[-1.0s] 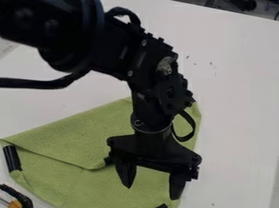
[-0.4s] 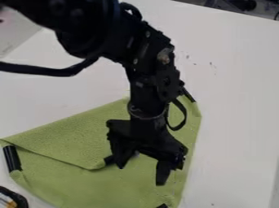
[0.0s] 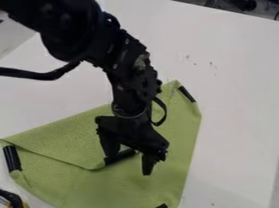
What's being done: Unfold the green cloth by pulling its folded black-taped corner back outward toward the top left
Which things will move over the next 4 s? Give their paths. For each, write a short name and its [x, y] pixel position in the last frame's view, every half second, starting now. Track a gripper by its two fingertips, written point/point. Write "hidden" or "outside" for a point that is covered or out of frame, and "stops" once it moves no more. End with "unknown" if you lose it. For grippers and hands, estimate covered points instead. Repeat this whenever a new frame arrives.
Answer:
green cloth with black tape: [113, 157] [113, 157] [113, 157] [113, 157] [113, 157] [113, 158] [111, 159] [106, 153] [102, 147]
black robot gripper: [112, 159]/[146, 175] [107, 155]/[142, 169] [103, 151]/[137, 163] [101, 149]/[132, 159] [107, 152]/[129, 158] [114, 152]/[121, 154] [110, 132]/[116, 134] [88, 94]/[93, 95] [85, 86]/[90, 87]

